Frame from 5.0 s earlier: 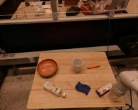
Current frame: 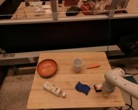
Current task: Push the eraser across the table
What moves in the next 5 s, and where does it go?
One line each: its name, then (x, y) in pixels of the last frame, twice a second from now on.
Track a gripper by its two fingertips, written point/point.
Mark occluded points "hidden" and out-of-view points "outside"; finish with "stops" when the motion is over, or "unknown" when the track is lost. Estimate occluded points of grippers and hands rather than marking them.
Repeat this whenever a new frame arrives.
blue sponge: (83, 88) (82, 88) (81, 88) (81, 88) (80, 88) (79, 88) (78, 88) (77, 88) (77, 88) (75, 88) (74, 88)
robot's right gripper: (104, 95)/(103, 94) (102, 94)/(102, 93) (101, 93)/(100, 92) (98, 93)/(97, 92) (96, 91)/(96, 91) (94, 91)/(93, 90) (91, 90)/(90, 89) (87, 90)/(86, 89) (85, 90)/(84, 89) (82, 90)/(81, 89) (83, 83)/(83, 82)

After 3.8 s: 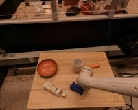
black and white eraser: (102, 85) (102, 85) (102, 85) (102, 85) (102, 85) (102, 85) (102, 85) (102, 85) (102, 85) (102, 85) (95, 85)
blue sponge: (77, 88) (76, 88) (75, 88) stops
robot's right gripper: (86, 90)/(85, 89) (84, 90)/(83, 89) (83, 87)/(82, 86) (88, 77)/(87, 76) (102, 73)/(101, 72) (112, 74)/(112, 73) (115, 80)/(115, 79) (116, 85)/(115, 84) (115, 87)/(114, 86) (113, 88)/(112, 87) (105, 87)/(104, 86)

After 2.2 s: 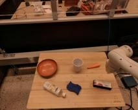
black and white eraser: (102, 85) (102, 85) (102, 85) (102, 85) (102, 85) (99, 85) (92, 85) (87, 85) (80, 85) (79, 85) (79, 85)
blue sponge: (74, 88) (74, 88) (74, 88) (74, 88) (74, 88) (74, 88) (74, 88) (72, 88) (65, 88) (64, 88) (64, 88)
robot's right gripper: (107, 73)/(106, 72) (115, 76)/(114, 76) (116, 83)/(115, 82) (116, 86)/(115, 85) (114, 88)/(114, 86) (109, 87)/(109, 86) (103, 87)/(102, 86) (97, 87)/(97, 86) (91, 87)/(91, 86) (90, 88)/(89, 87) (90, 88)/(89, 87)

